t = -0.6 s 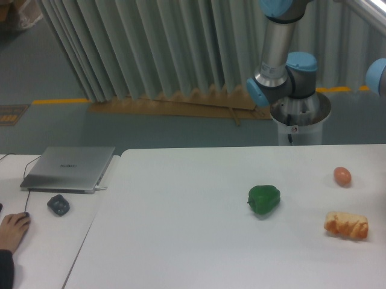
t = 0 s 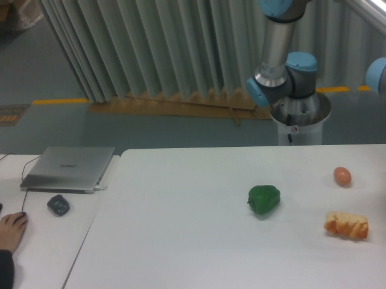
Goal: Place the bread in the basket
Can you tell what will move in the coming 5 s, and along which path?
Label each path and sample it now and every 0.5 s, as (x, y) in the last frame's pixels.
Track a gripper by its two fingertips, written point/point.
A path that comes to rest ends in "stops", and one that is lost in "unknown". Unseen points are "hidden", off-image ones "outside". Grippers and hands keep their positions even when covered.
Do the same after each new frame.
golden bread roll: (346, 225) (346, 225) (346, 225) (346, 225) (346, 225) (346, 225) (346, 225) (346, 225) (350, 224) (374, 210) hidden
gripper: outside outside outside outside (381, 220)/(377, 190) (352, 225)/(351, 195) (349, 231)/(348, 201) (352, 233)/(351, 212) (352, 228)/(351, 223) outside outside

